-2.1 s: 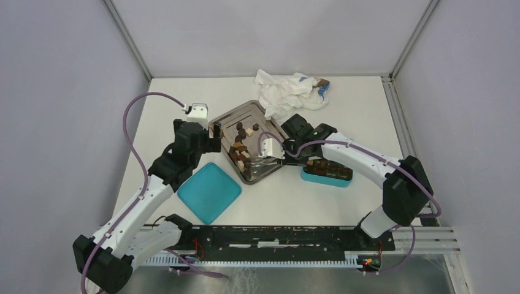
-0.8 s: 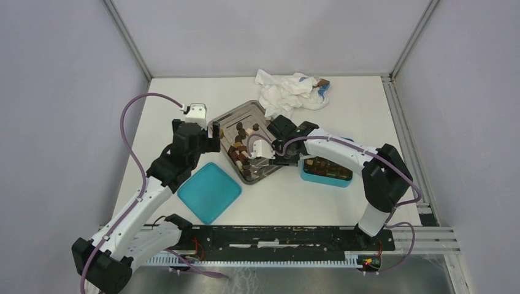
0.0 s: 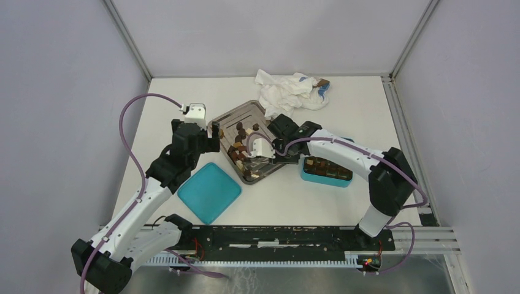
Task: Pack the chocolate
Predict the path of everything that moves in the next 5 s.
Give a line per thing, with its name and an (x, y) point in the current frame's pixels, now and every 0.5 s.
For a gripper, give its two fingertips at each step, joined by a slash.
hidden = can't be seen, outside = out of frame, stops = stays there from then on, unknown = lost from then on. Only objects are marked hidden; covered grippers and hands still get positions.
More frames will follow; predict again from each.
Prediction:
metal tongs: (275, 161) (300, 150) (350, 152) (353, 168) (353, 157) (350, 136) (349, 123) (351, 122) (354, 121) (355, 115) (354, 114)
teal chocolate box: (327, 160) (327, 160) (327, 160) (327, 160) (327, 160) (327, 160) (327, 161) (326, 162) (324, 163) (314, 162) (312, 165)
robot's left gripper: (190, 133)/(215, 134) (190, 133)/(215, 134) (190, 133)/(215, 134) (191, 133)/(216, 135) (197, 134)/(221, 137) (273, 155)/(286, 156) (297, 150)/(309, 152) (303, 148)/(308, 148) (306, 148)/(306, 148) (293, 141)/(293, 141) (288, 146)/(288, 146)
robot's right gripper: (288, 161)/(288, 155) (317, 157)/(318, 150) (366, 161)/(369, 155) (375, 178)/(378, 172) (375, 181)/(378, 175) (358, 148)/(363, 142) (358, 140)/(364, 135) (357, 141)/(362, 137) (358, 141)/(364, 137) (361, 131)/(367, 127) (359, 133)/(364, 129)

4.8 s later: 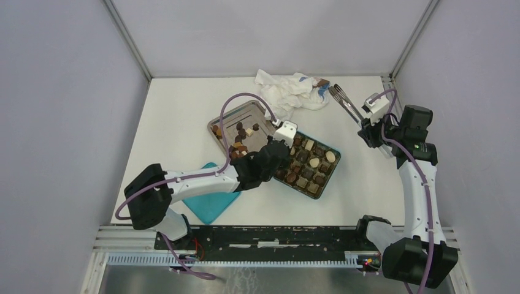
metal tongs: (354, 113) (353, 117) (357, 129) (359, 163) (356, 179) (355, 182) (354, 181) (351, 172) (323, 159) (289, 152) (277, 151)
teal chocolate box: (307, 164) (322, 168) (327, 161) stops
robot's left gripper: (287, 145)/(287, 145) (304, 150)/(304, 150) (305, 144)/(313, 145) (283, 121)/(300, 125) (220, 136)/(240, 145) (214, 134)/(234, 142) (213, 134)/(234, 142) (213, 133)/(234, 141) (198, 128)/(222, 133) (192, 128)/(216, 132) (190, 128)/(214, 131)
robot's right gripper: (359, 132)/(365, 127) (359, 136)/(365, 131) (369, 147)/(374, 142) (379, 178)/(383, 172) (376, 193)/(379, 187) (372, 195)/(374, 189) (370, 195)/(373, 188) (370, 188)/(373, 181) (341, 167)/(343, 159) (299, 163)/(300, 156) (287, 160)/(288, 153)

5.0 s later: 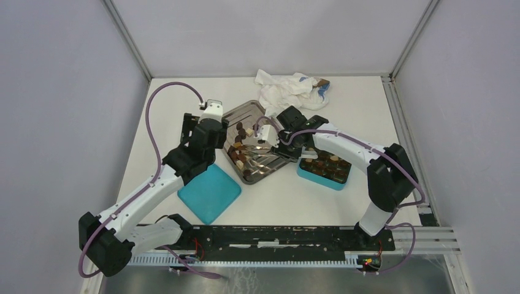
metal tongs: (276, 151) (276, 152) (276, 153) (276, 153) (277, 153) (279, 152) (309, 154) (346, 158) (353, 171) (361, 183) (365, 188)
white chocolate piece: (246, 154) (246, 154) (246, 154) (246, 154) (246, 154) (247, 151) (278, 147) (317, 144) (327, 155) (336, 166) (341, 169)
robot's right gripper: (287, 160)/(288, 153) (285, 161)/(287, 154) (286, 162)/(287, 155) (285, 164)/(287, 156) (287, 162)/(289, 156) (287, 162)/(288, 156) (312, 152)/(314, 146) (364, 169)/(367, 162) (387, 184)/(390, 178) (386, 192)/(389, 186) (387, 194)/(390, 188)

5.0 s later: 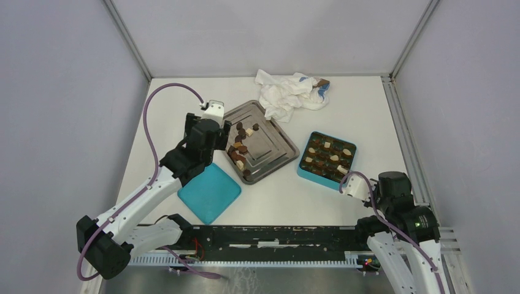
metal tongs: (366, 188) (365, 191) (365, 192) (364, 190) (364, 190) (363, 189) (362, 181) (358, 146) (385, 134) (392, 144) (384, 155)
robot's right gripper: (387, 195)/(390, 188) (386, 198)/(389, 192) (386, 198)/(388, 191) (386, 196)/(388, 190) (387, 196)/(389, 188) (387, 195)/(389, 187) (381, 186)/(384, 178) (369, 158)/(374, 152) (390, 140)/(396, 138) (387, 155)/(394, 155) (378, 165)/(388, 165)

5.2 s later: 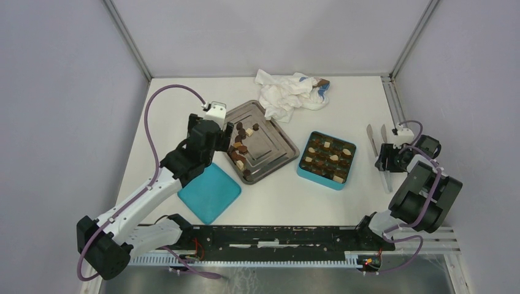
teal square lid: (209, 192) (209, 192) (209, 192) (209, 192) (209, 192) (209, 192) (209, 192) (209, 192) (207, 189) (206, 186) (234, 172)
robot's left gripper: (200, 129)/(223, 134) (208, 130)/(231, 135) (228, 164)/(239, 161) (223, 182)/(234, 176) (230, 178)/(239, 173) (228, 177)/(238, 172) (215, 176)/(224, 171) (221, 176)/(227, 172) (227, 174)/(227, 173) (223, 166)/(223, 166) (243, 160)/(243, 160)
robot's right gripper: (377, 164)/(390, 164) (384, 146)/(403, 142) (324, 157)/(333, 138) (326, 155)/(338, 137) (324, 156)/(335, 137) (323, 157)/(334, 138) (321, 158)/(332, 139) (319, 160)/(328, 140) (316, 163)/(324, 143) (314, 165)/(322, 144) (305, 170)/(310, 148)

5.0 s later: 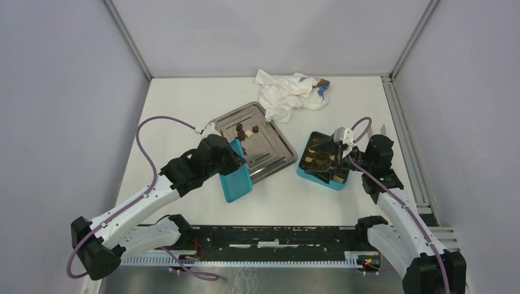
teal square lid: (235, 171) (260, 154) (274, 144) (282, 144) (287, 142) (290, 142) (297, 136) (296, 129) (296, 137) (292, 132) (285, 124)
robot's left gripper: (244, 160)/(244, 160) (270, 143)/(270, 143) (281, 131)/(281, 131) (289, 130)/(289, 130) (289, 135)/(299, 126) (279, 145)/(298, 140) (263, 146)/(273, 145) (262, 140)/(265, 122) (277, 141)/(278, 131) (275, 127)/(276, 126) (279, 120)/(279, 120)
robot's right gripper: (305, 170)/(310, 148) (301, 171)/(305, 149) (290, 170)/(296, 148) (289, 157)/(297, 145) (297, 148)/(299, 146) (304, 148)/(305, 145) (312, 144)/(313, 141) (315, 136)/(315, 133) (311, 143)/(311, 140) (316, 163)/(319, 136) (316, 159)/(325, 142)

